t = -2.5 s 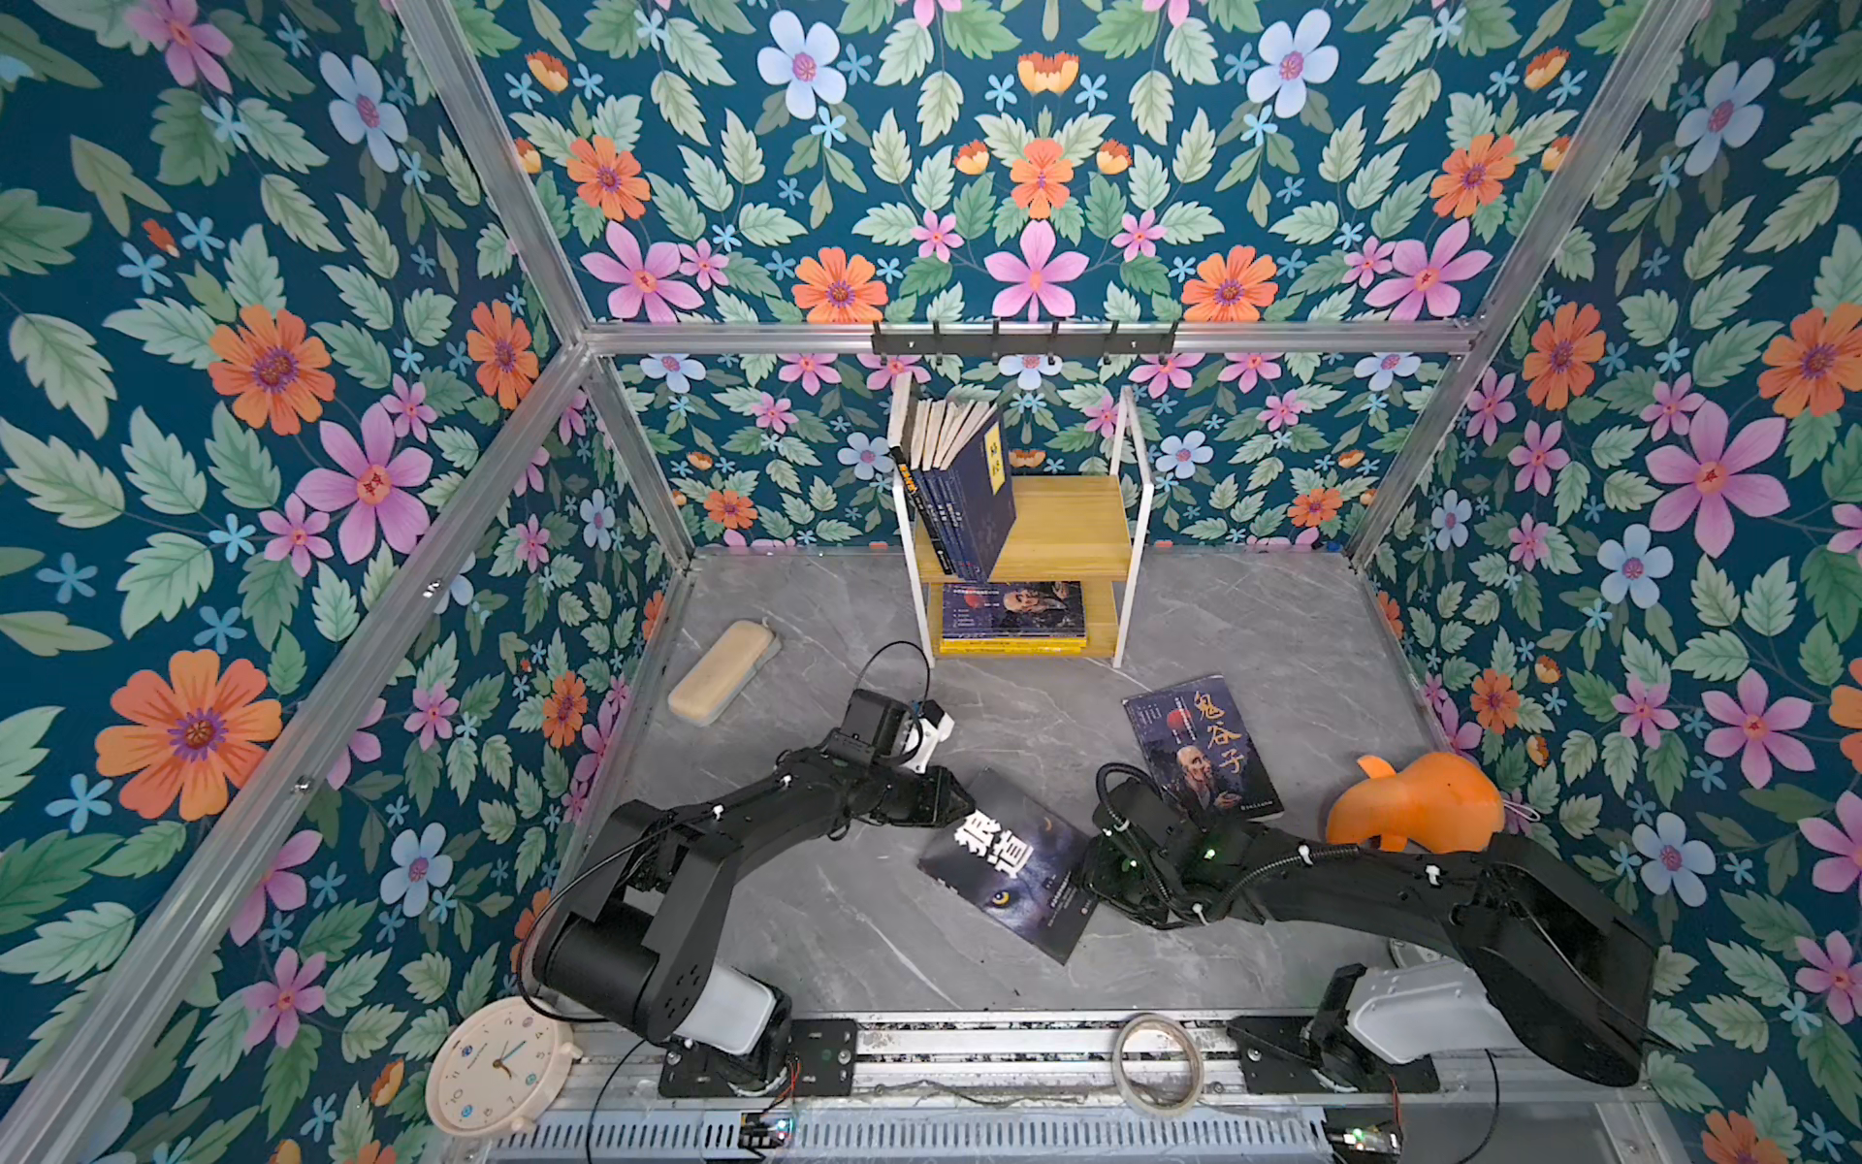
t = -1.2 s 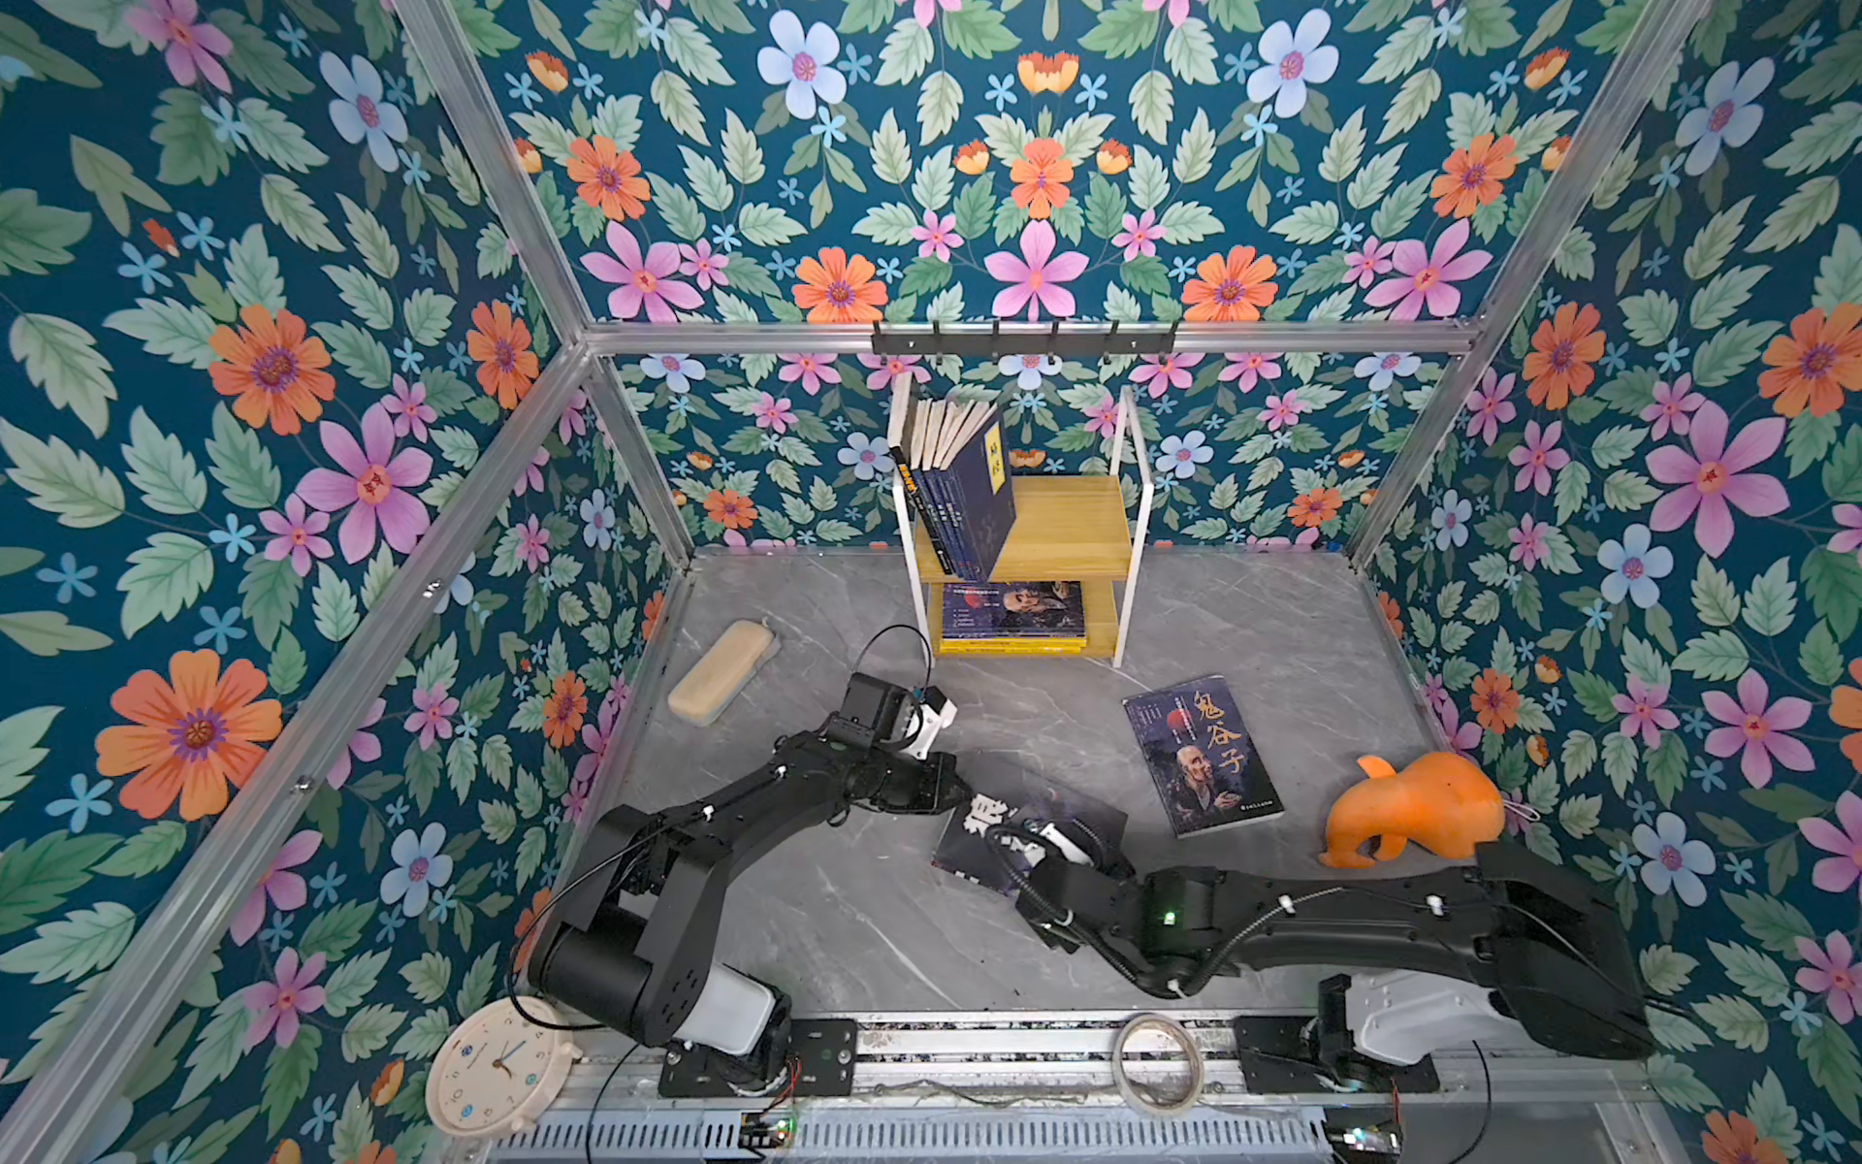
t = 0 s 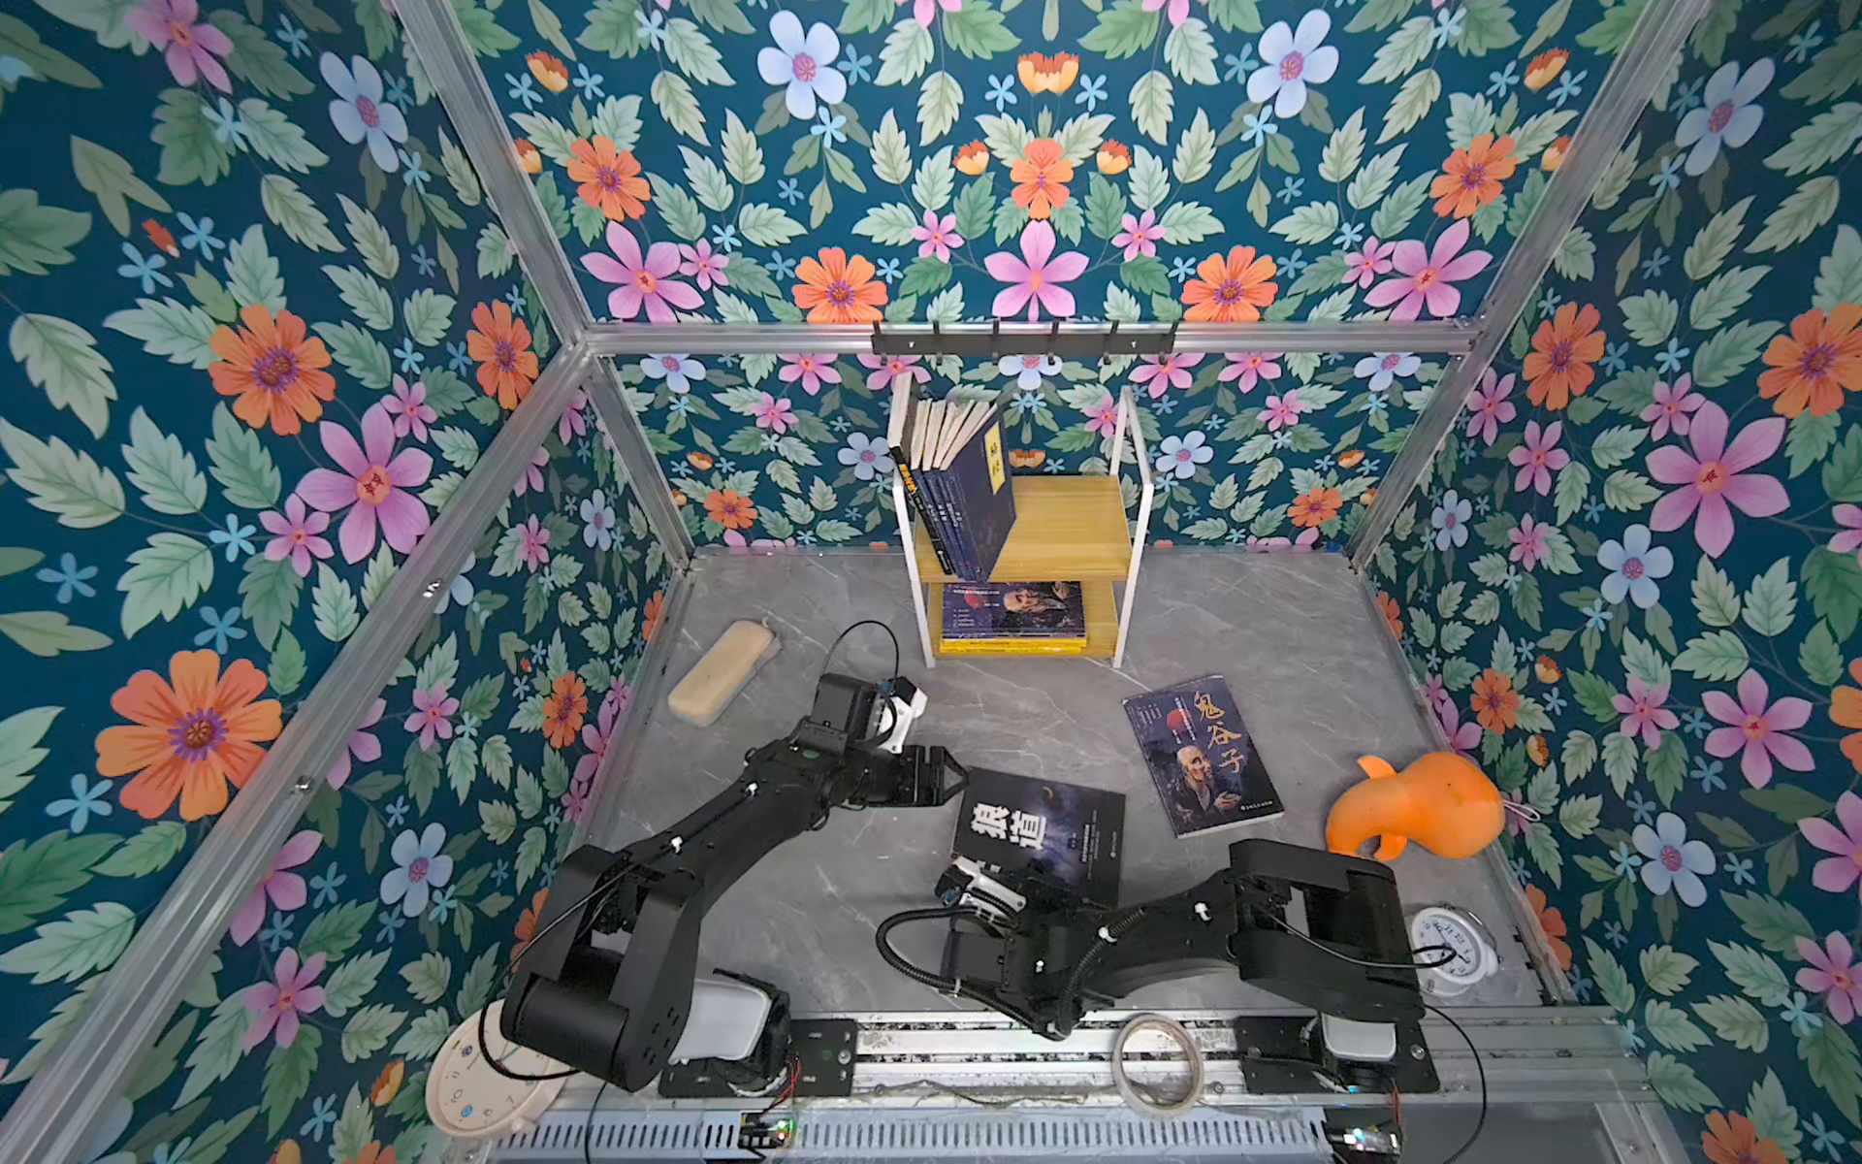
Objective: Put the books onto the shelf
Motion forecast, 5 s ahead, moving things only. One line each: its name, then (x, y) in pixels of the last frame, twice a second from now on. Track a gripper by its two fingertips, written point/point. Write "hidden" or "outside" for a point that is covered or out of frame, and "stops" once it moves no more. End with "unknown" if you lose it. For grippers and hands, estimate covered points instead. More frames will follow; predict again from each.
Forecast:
black book with white title: (1036, 841) (1015, 815) (1001, 809) (993, 804) (989, 798) (992, 778) (1023, 727) (1042, 672) (1035, 630) (1028, 618) (1020, 618)
left gripper: (969, 768)/(963, 786) (960, 765)/(954, 794) (978, 768)/(969, 783) (965, 768)/(959, 783) (963, 766)/(957, 780) (929, 745)/(921, 781) (891, 719)/(872, 769) stops
right gripper: (1027, 885)/(1042, 873) (1010, 847)/(1030, 856) (1001, 832)/(1024, 850) (1019, 835)/(1037, 850) (1026, 815)/(1041, 830) (1034, 767)/(1048, 781) (1066, 718)/(1080, 730) (1088, 665)/(1100, 677) (1079, 627)/(1091, 638) (1074, 608)/(1086, 622) (1064, 610)/(1076, 622)

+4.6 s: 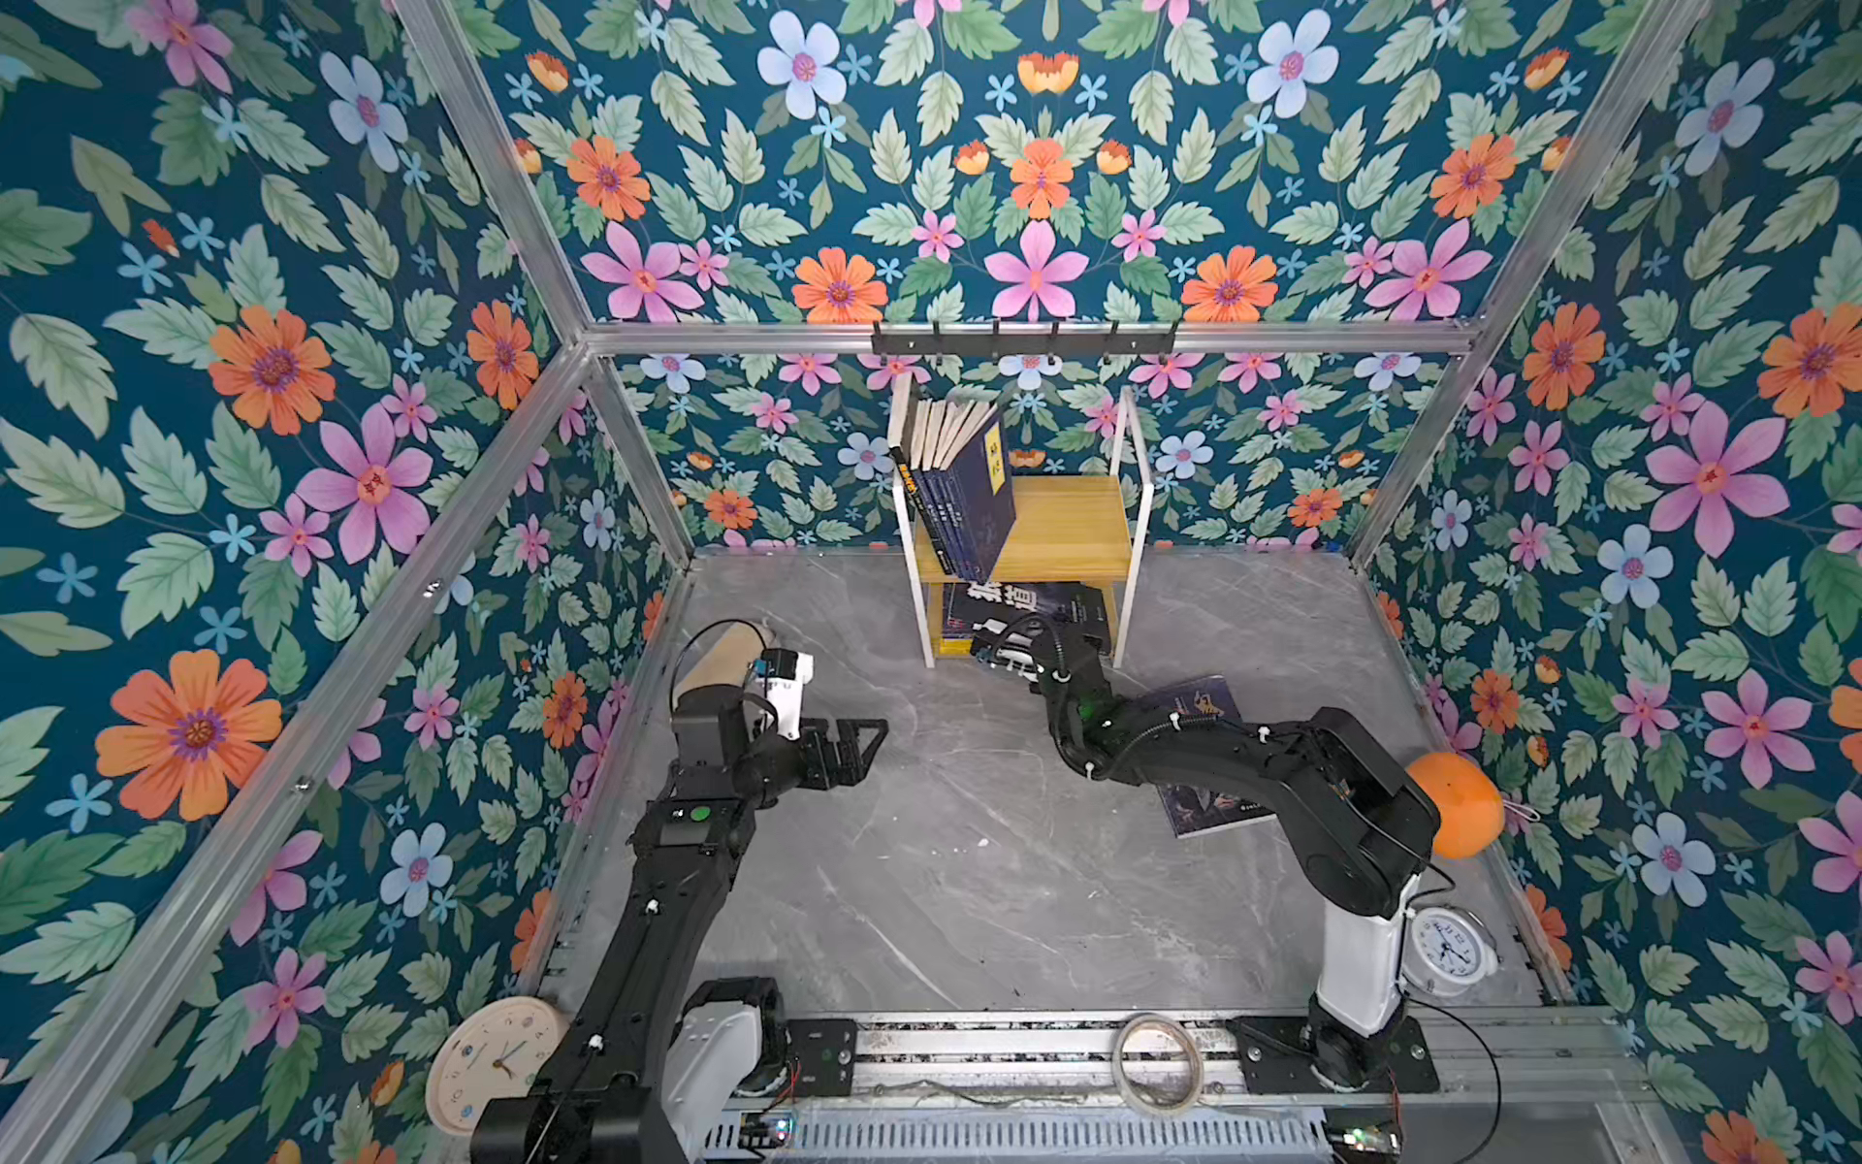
right gripper: (1074, 605)/(1085, 620) (1064, 606)/(1075, 619) (1061, 592)/(1072, 606) (1059, 585)/(1071, 599) (1061, 587)/(1072, 601) (1060, 589)/(1071, 610) (1054, 592)/(1060, 624) (1046, 595)/(1046, 634) (1041, 597)/(1041, 634) (1034, 597)/(1034, 632) (1012, 608)/(1012, 634)

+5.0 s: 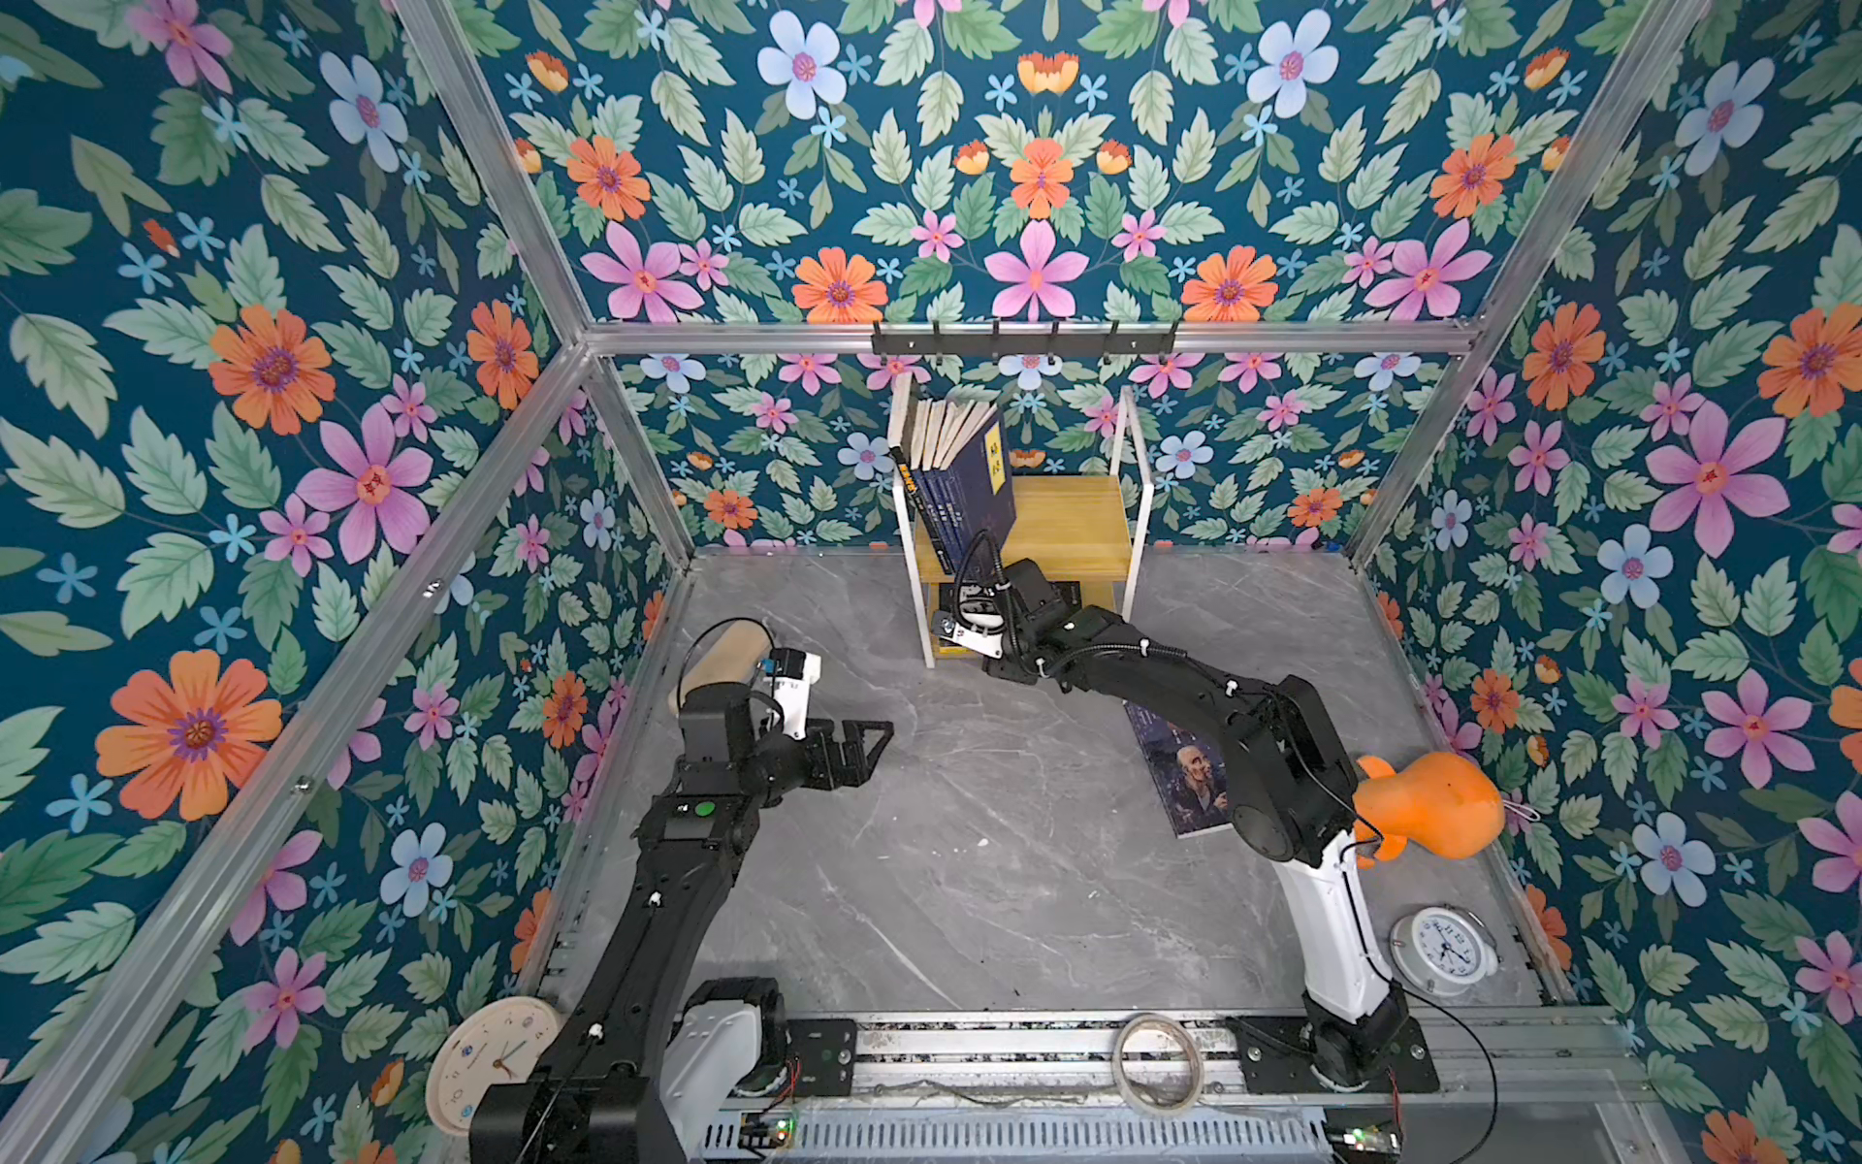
right gripper: (1012, 608)/(1012, 634) (1007, 606)/(1007, 633) (1008, 607)/(1008, 633) (1021, 611)/(1021, 637) (1035, 618)/(1036, 644) (1054, 645)/(1059, 670) (1072, 672)/(1082, 696) (1096, 696)/(1110, 719) (1158, 702)/(1168, 720) (1219, 707)/(1225, 722) (1178, 720)/(1184, 735)

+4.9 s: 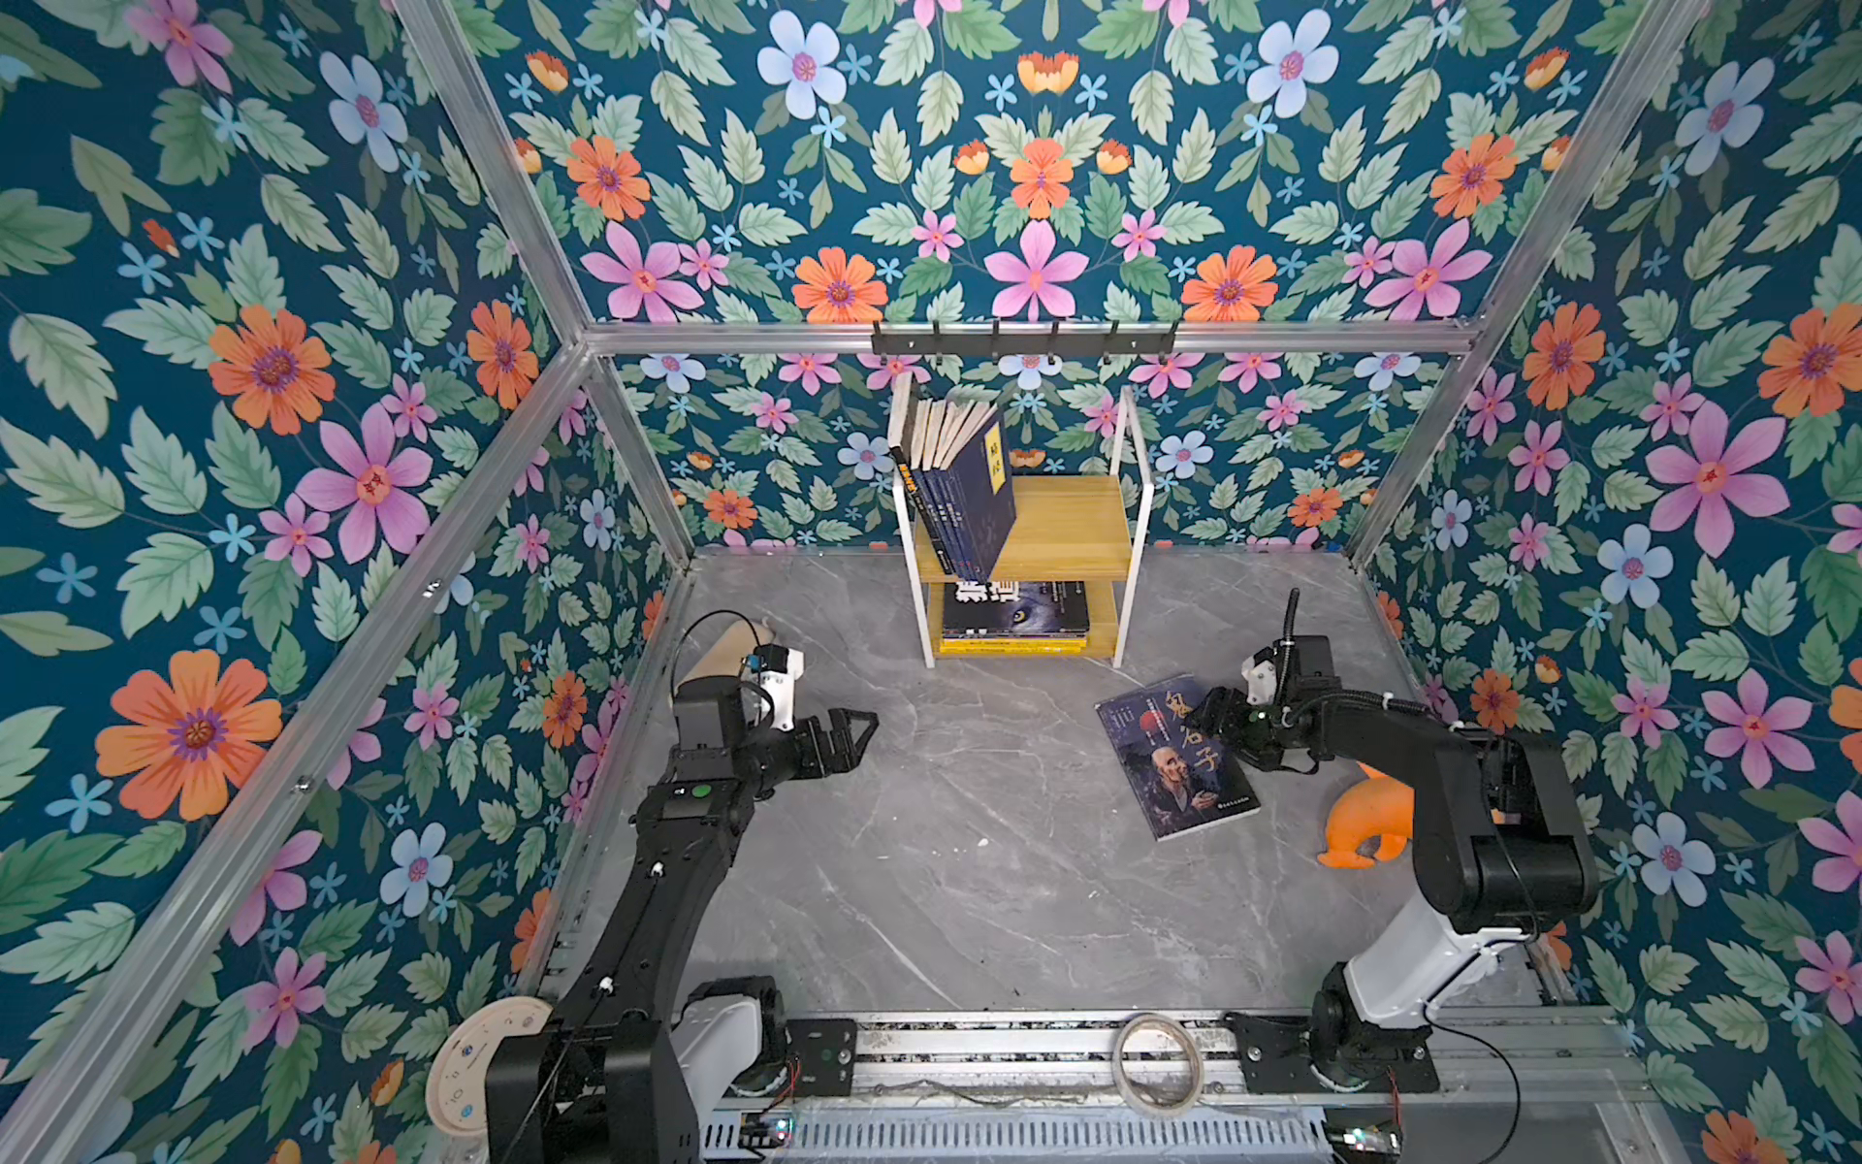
purple book with portrait: (1175, 757) (1103, 780) (1036, 783) (986, 797) (949, 807) (925, 796) (917, 763) (911, 726) (911, 683) stops
left gripper: (879, 713)/(858, 765) (887, 725)/(867, 762) (911, 748)/(893, 771) (908, 757)/(893, 777) (913, 759)/(897, 780) (912, 750)/(898, 769) (902, 720)/(889, 741) (893, 685)/(881, 708) (894, 641)/(882, 664) stops
right gripper: (1187, 716)/(1193, 730) (1120, 751)/(1126, 762) (1053, 754)/(1059, 765) (995, 757)/(1001, 768) (952, 761)/(958, 773) (945, 762)/(956, 781) (981, 761)/(1003, 792) (1008, 751)/(1044, 796) (997, 713)/(1046, 772) (965, 691)/(1009, 746) (948, 699)/(974, 723)

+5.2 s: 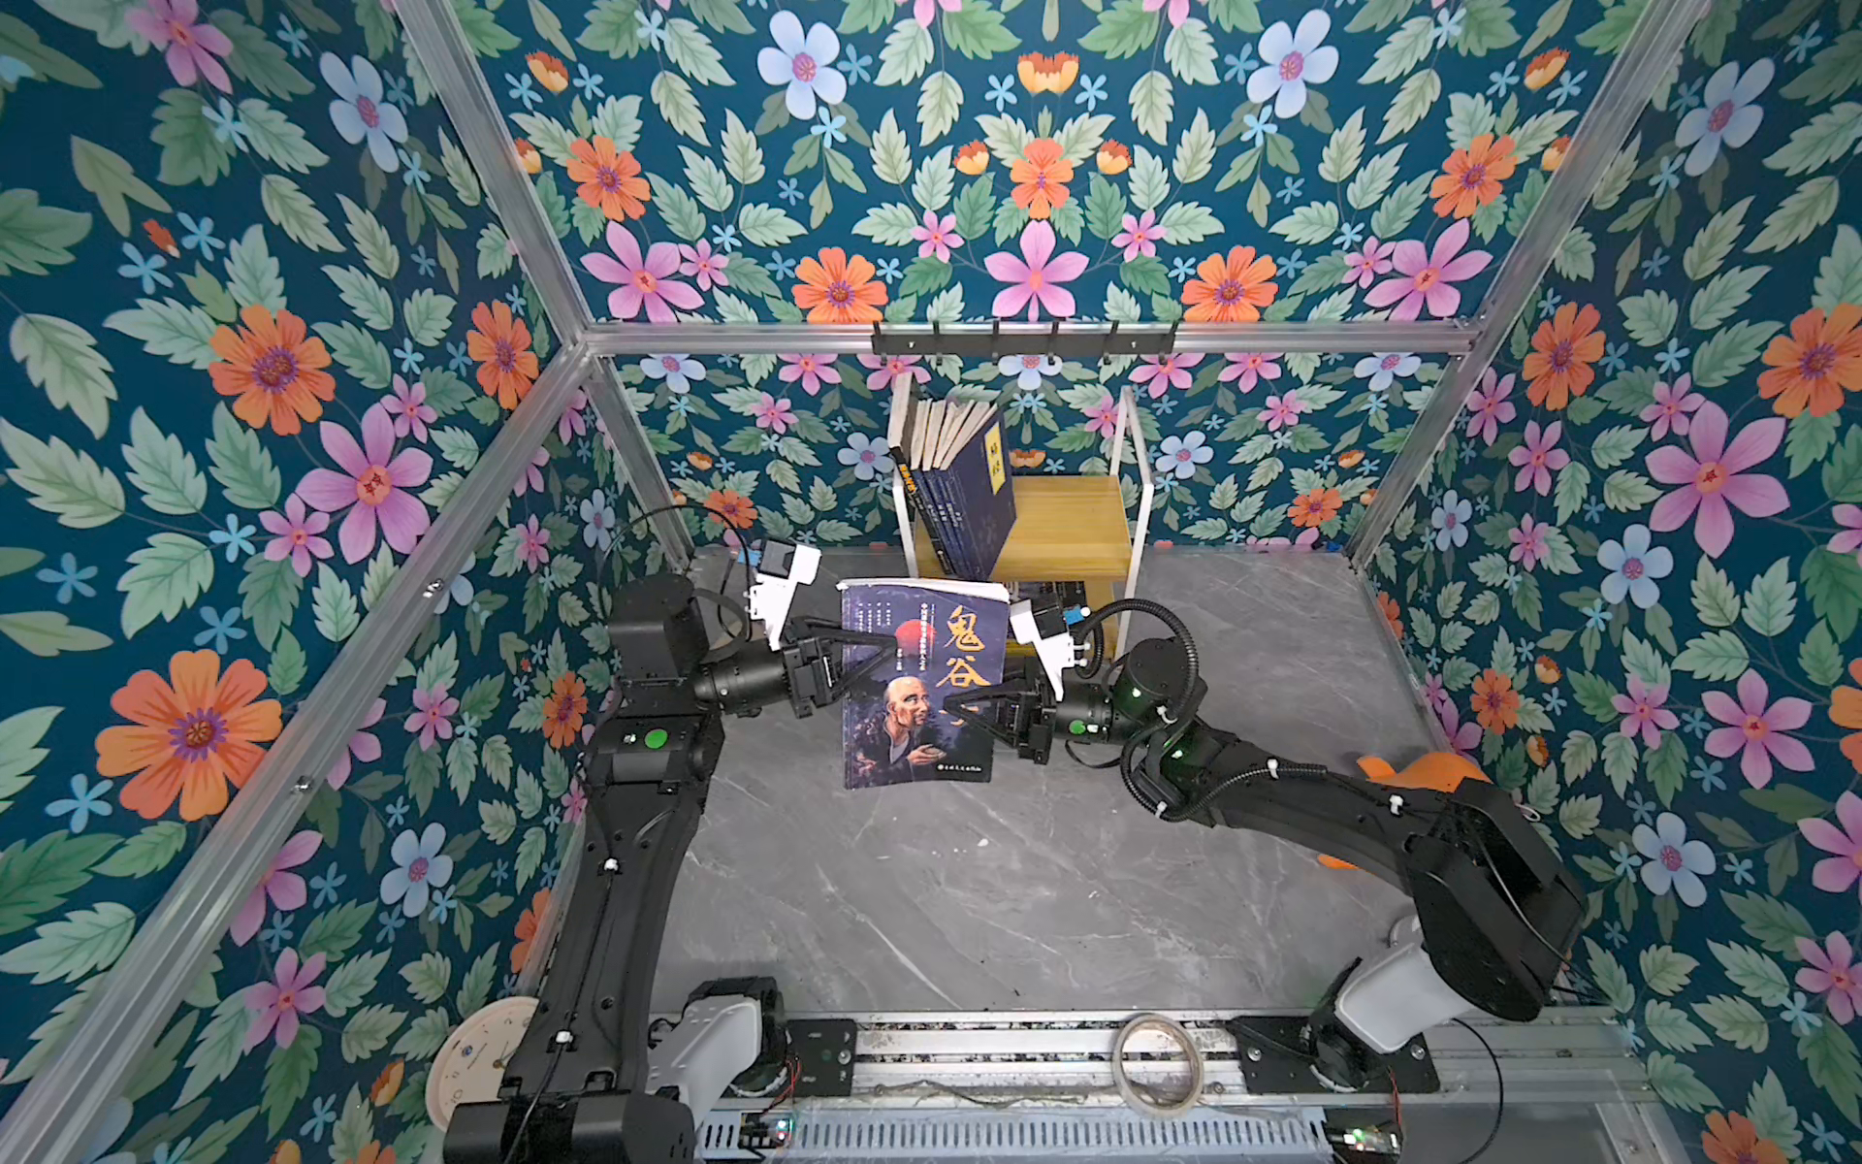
purple book with portrait: (922, 684) (985, 714) (1020, 771) (1012, 811) (993, 810) (974, 795) (956, 779) (947, 751) (937, 723) (932, 703) (934, 699)
left gripper: (899, 640)/(884, 666) (855, 635)/(884, 658) (859, 654)/(896, 696) (896, 705)/(925, 768) (917, 734)/(933, 786) (929, 751)/(932, 783) (938, 761)/(929, 776) (921, 732)/(912, 748) (904, 703)/(896, 720) (893, 683)/(884, 701) (893, 681)/(884, 699)
right gripper: (943, 701)/(963, 716) (1005, 731)/(1020, 743) (1044, 778)/(1059, 773) (1035, 811)/(1050, 799) (1036, 821)/(1045, 797) (1045, 825)/(1046, 785) (1053, 829)/(1050, 772) (1054, 822)/(1073, 756) (1055, 816)/(1096, 741) (1038, 816)/(1086, 730) (988, 813)/(1019, 728)

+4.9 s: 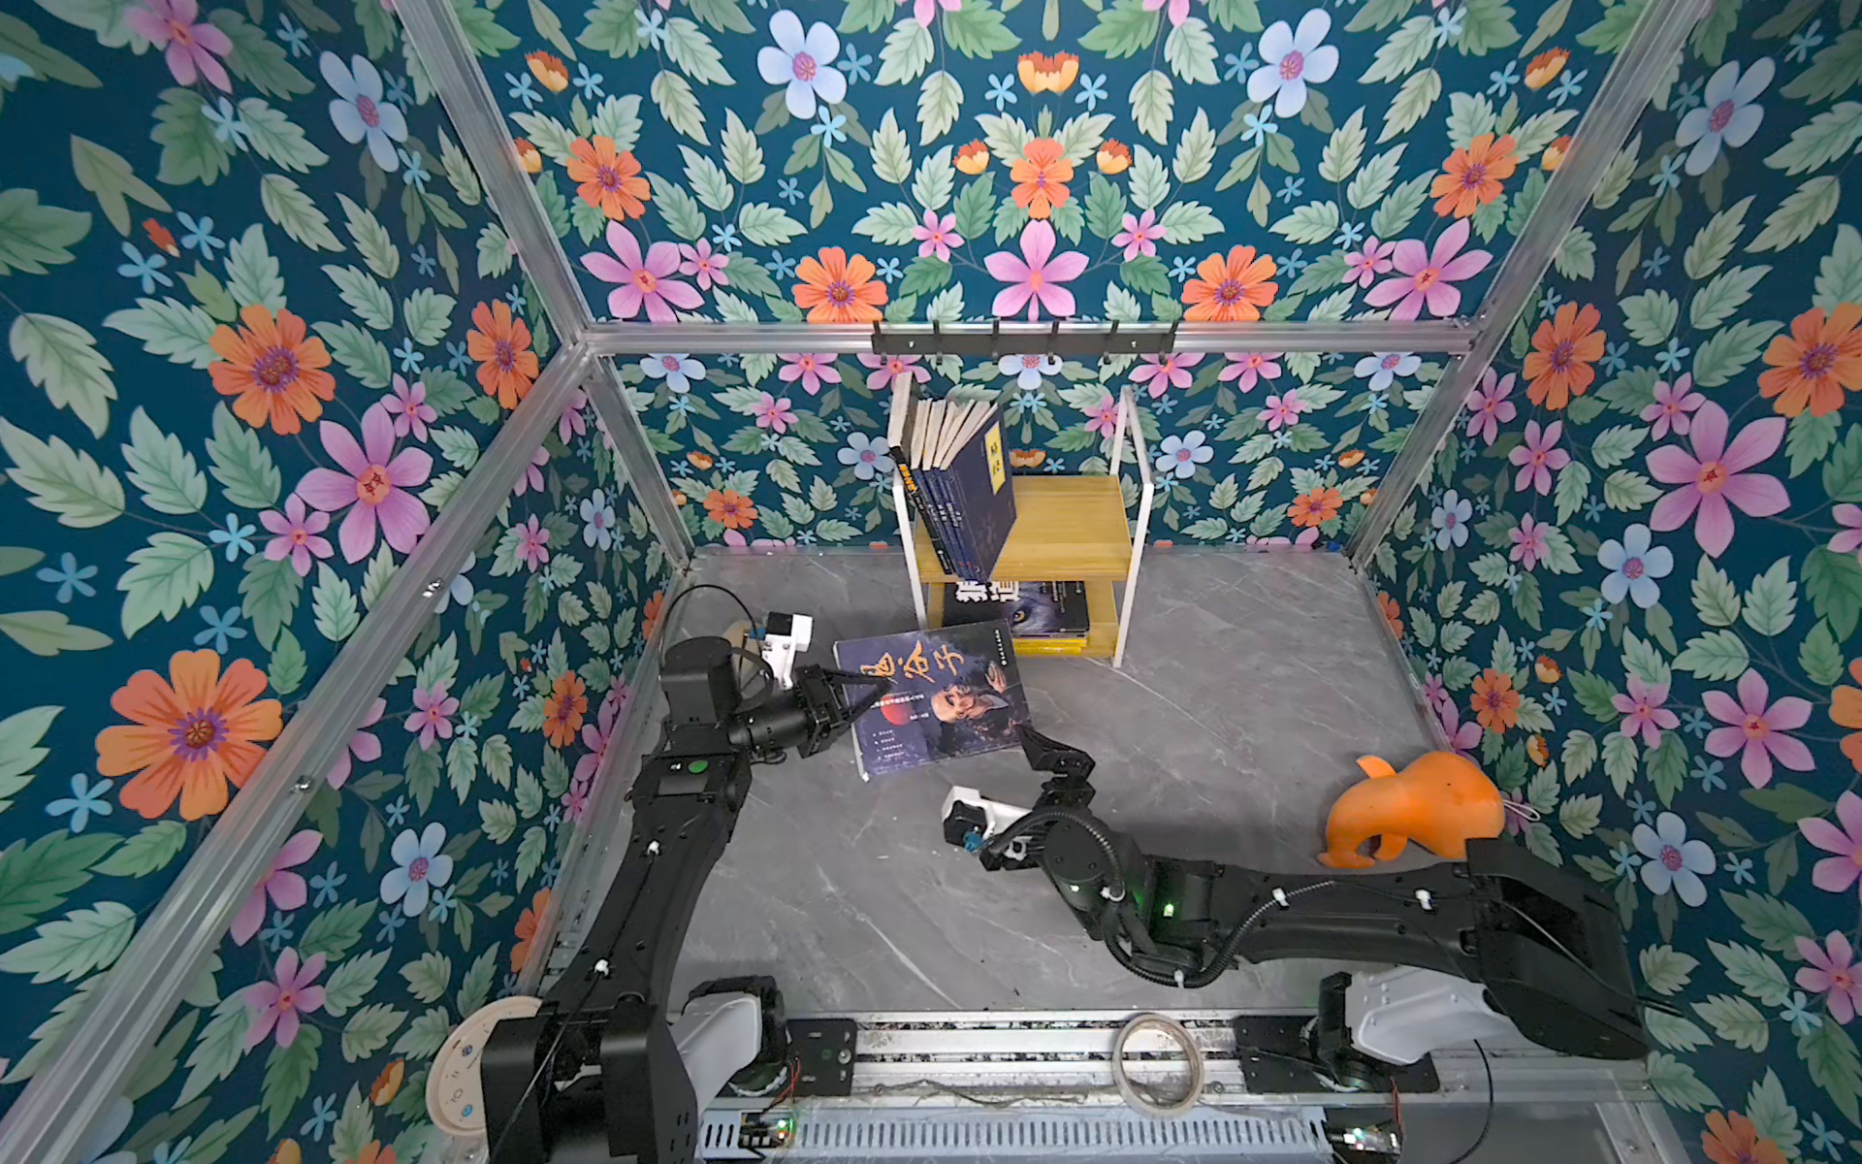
purple book with portrait: (934, 698) (934, 703) (946, 700) (1001, 698) (1052, 686) (1062, 658) (1044, 637) (1028, 620) (1023, 614) stops
left gripper: (893, 681)/(884, 698) (893, 683)/(884, 701) (889, 672)/(882, 697) (880, 669)/(876, 689) (869, 682)/(860, 712) (868, 700)/(842, 757) stops
right gripper: (989, 826)/(1021, 727) (982, 722)/(1002, 735) (971, 699)/(989, 722) (1022, 704)/(1036, 720) (1070, 693)/(1085, 708) (1079, 659)/(1093, 674) (1065, 631)/(1080, 645) (1051, 615)/(1065, 629) (1047, 607)/(1062, 622) stops

